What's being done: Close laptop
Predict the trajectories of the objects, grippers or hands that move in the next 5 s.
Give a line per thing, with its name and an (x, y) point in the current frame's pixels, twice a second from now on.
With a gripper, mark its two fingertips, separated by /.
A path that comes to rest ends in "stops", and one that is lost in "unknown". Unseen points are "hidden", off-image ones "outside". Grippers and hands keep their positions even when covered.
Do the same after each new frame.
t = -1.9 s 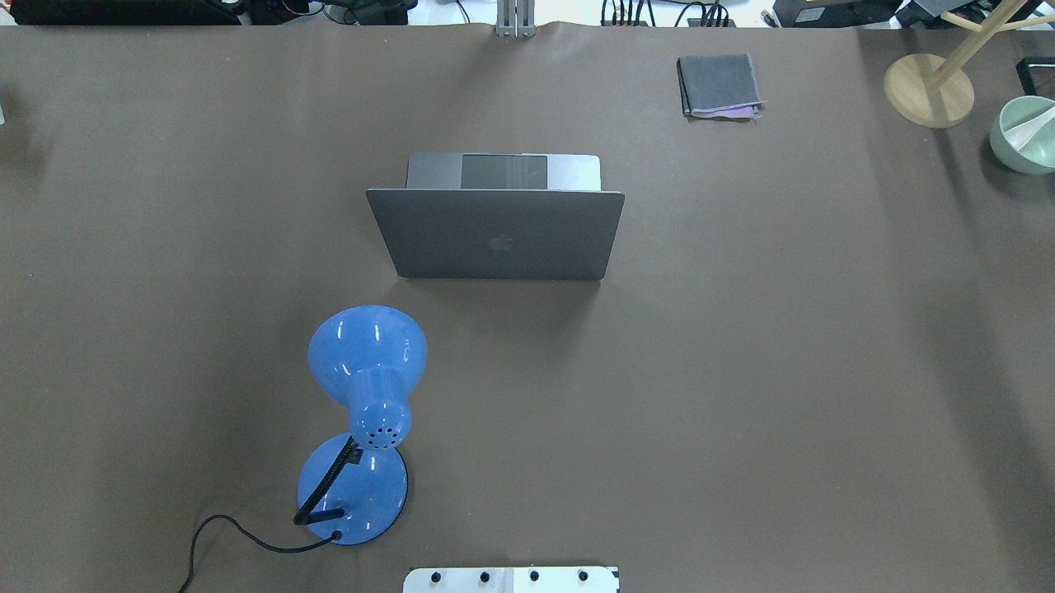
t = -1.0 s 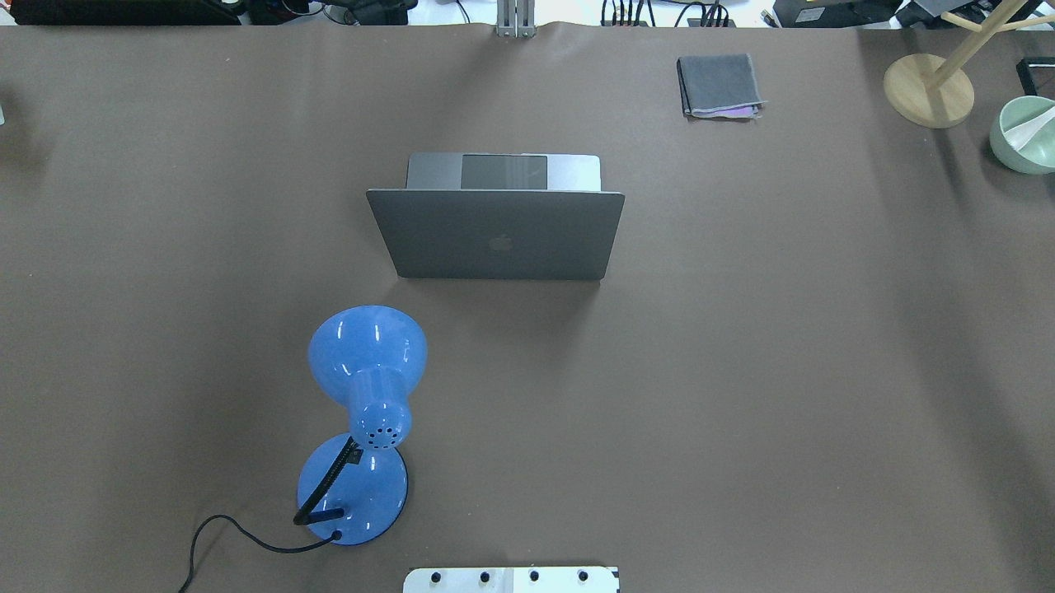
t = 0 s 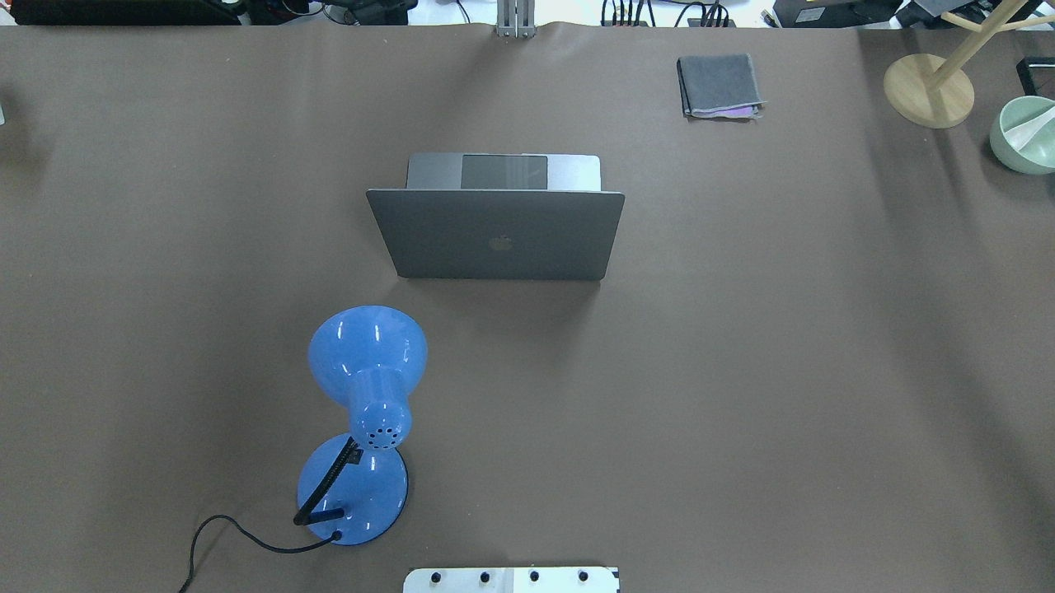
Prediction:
robot's left gripper: outside outside (96, 140)/(165, 137) (244, 189)/(306, 186) (349, 224)/(362, 223) (382, 233)/(382, 233) (402, 247)/(402, 247) (414, 243)/(414, 243) (421, 227)/(421, 227) (418, 198)/(418, 198) (417, 165)/(417, 165)
robot's right gripper: outside outside (864, 188)/(939, 201) (730, 232)/(782, 242) (691, 267)/(691, 267) (641, 259)/(641, 259) (610, 243)/(610, 243) (594, 233)/(594, 233) (584, 223)/(584, 223) (584, 200)/(584, 200) (573, 171)/(573, 171)

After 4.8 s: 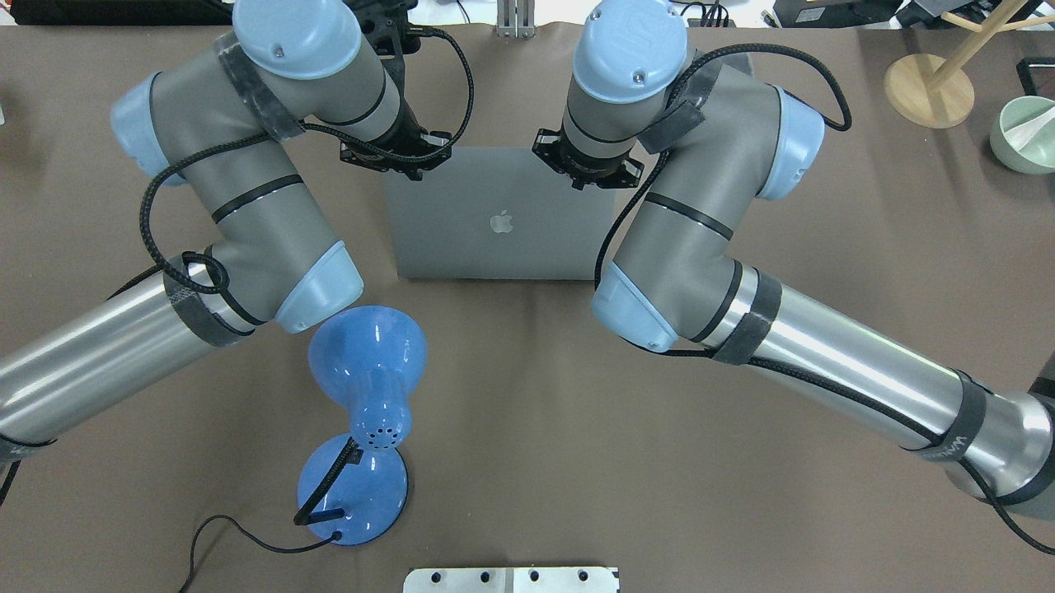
robot's left gripper: (418, 175)/(418, 175) (421, 147)/(421, 147) (413, 139)/(413, 139) (413, 139)/(413, 139) (418, 153)/(418, 153) (421, 166)/(421, 166) (423, 168)/(423, 168) (434, 149)/(435, 149) (354, 149)/(404, 151) (166, 120)/(242, 135) outside
robot's right gripper: (578, 182)/(578, 182) (570, 155)/(570, 155) (564, 145)/(564, 145) (559, 142)/(559, 142) (562, 143)/(562, 143) (561, 154)/(561, 154) (558, 158)/(558, 158) (561, 139)/(561, 139) (642, 133)/(681, 144) (837, 162)/(908, 168) outside

